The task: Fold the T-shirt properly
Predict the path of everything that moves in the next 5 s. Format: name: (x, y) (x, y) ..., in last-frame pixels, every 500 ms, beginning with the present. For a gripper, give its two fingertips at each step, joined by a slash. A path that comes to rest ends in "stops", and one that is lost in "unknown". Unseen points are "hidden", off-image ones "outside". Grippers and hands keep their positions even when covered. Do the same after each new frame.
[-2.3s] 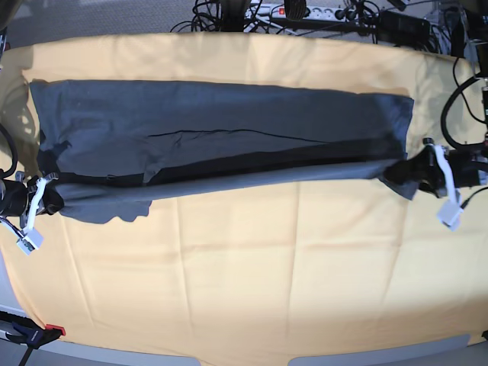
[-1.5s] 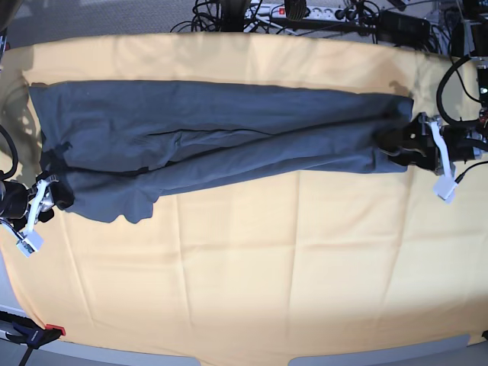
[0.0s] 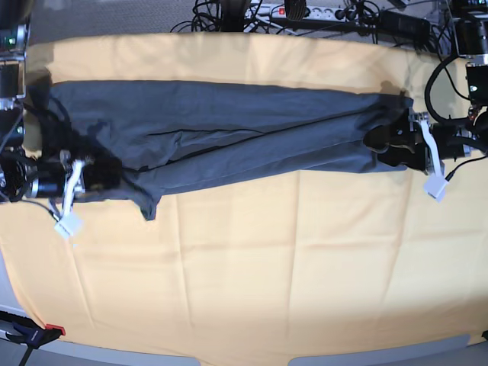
dark blue T-shirt: (213, 135) (213, 134) (217, 132) (217, 132) (219, 132) (219, 132) (219, 132) (222, 132) (245, 135) (282, 140) (269, 140)
robot's left gripper: (381, 160)/(367, 146) (382, 162)/(369, 147) (411, 172)/(396, 157) (421, 188)/(405, 172) (474, 207)/(455, 199) (464, 170)/(443, 170) (429, 142)/(410, 144) (379, 144)/(365, 141) (419, 149)/(417, 149) (448, 164)/(446, 164) (398, 164)/(396, 163)
robot's right gripper: (121, 190)/(120, 191) (100, 122)/(99, 124) (91, 96)/(90, 98) (86, 113)/(74, 132) (82, 155)/(82, 155) (100, 132)/(99, 132) (102, 132)/(101, 133) (102, 133)/(101, 133) (115, 171)/(99, 181) (122, 168)/(106, 178) (139, 167)/(124, 176)

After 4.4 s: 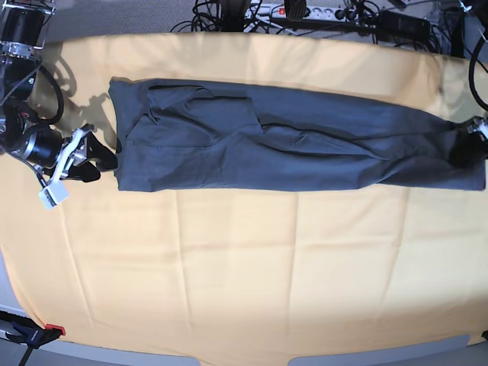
dark blue T-shirt: (284, 140) (274, 140) (246, 137) (236, 137) (236, 137) (237, 137) (238, 137) (240, 137) (205, 149) (160, 164) (191, 165)
robot's left gripper: (458, 166)/(457, 166) (414, 172)/(413, 171) (347, 155)/(346, 153) (324, 169)/(308, 146) (361, 174)/(361, 174) (340, 159)/(340, 159) (361, 158)/(360, 158) (360, 158)/(359, 158) (373, 172)/(372, 172) (416, 175)/(416, 175) (415, 174)/(415, 174)
robot's right gripper: (118, 168)/(102, 179) (138, 167)/(122, 177) (137, 165)/(121, 175) (137, 165)/(121, 174) (137, 184)/(121, 194) (111, 152)/(87, 156) (157, 135)/(136, 140) (163, 132)/(160, 134) (130, 166)/(128, 167) (83, 189)/(81, 190) (178, 182)/(176, 184)

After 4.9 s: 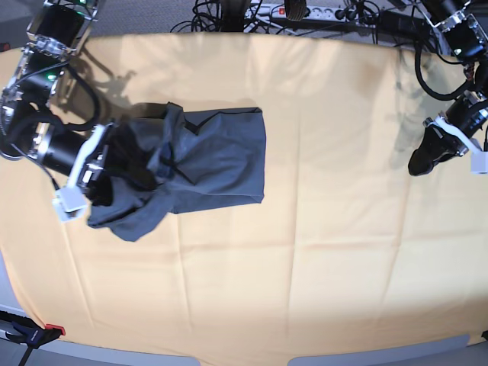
dark blue T-shirt: (185, 165) (212, 164) (222, 163) (227, 162) (227, 162) (227, 162) (227, 161) (227, 162) (228, 160) (232, 159) (233, 158)
robot's right gripper: (151, 190)/(149, 192) (249, 166)/(247, 169) (309, 162)/(287, 208) (254, 120)/(235, 169) (258, 112)/(236, 150) (253, 126)/(253, 127) (264, 99)/(250, 127) (244, 118)/(240, 126) (264, 113)/(263, 115) (295, 115)/(294, 117) (318, 100)/(304, 148)

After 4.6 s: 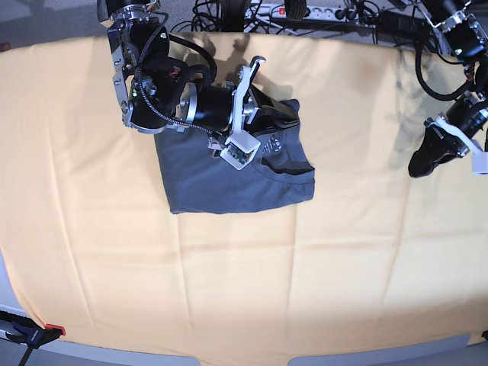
dark blue T-shirt: (233, 159) (233, 158) (234, 157) (234, 156) (233, 159) (230, 160) (223, 157) (220, 155) stops
robot's left gripper: (415, 176)/(415, 176) (404, 169)/(404, 169) (288, 131)/(288, 130) (245, 101)/(244, 101) (245, 126)/(245, 126) (271, 164)/(271, 164) (277, 237)/(277, 237) (271, 259)/(270, 258) (252, 199)/(252, 199) (272, 193)/(272, 193) (303, 178)/(303, 178)
robot's right gripper: (298, 117)/(297, 119) (302, 143)/(293, 167) (229, 239)/(228, 240) (215, 227)/(214, 228) (198, 199)/(197, 200) (192, 142)/(191, 143) (192, 107)/(191, 108) (144, 153)/(143, 154) (201, 122)/(200, 123) (185, 111)/(184, 111) (129, 154)/(128, 155)

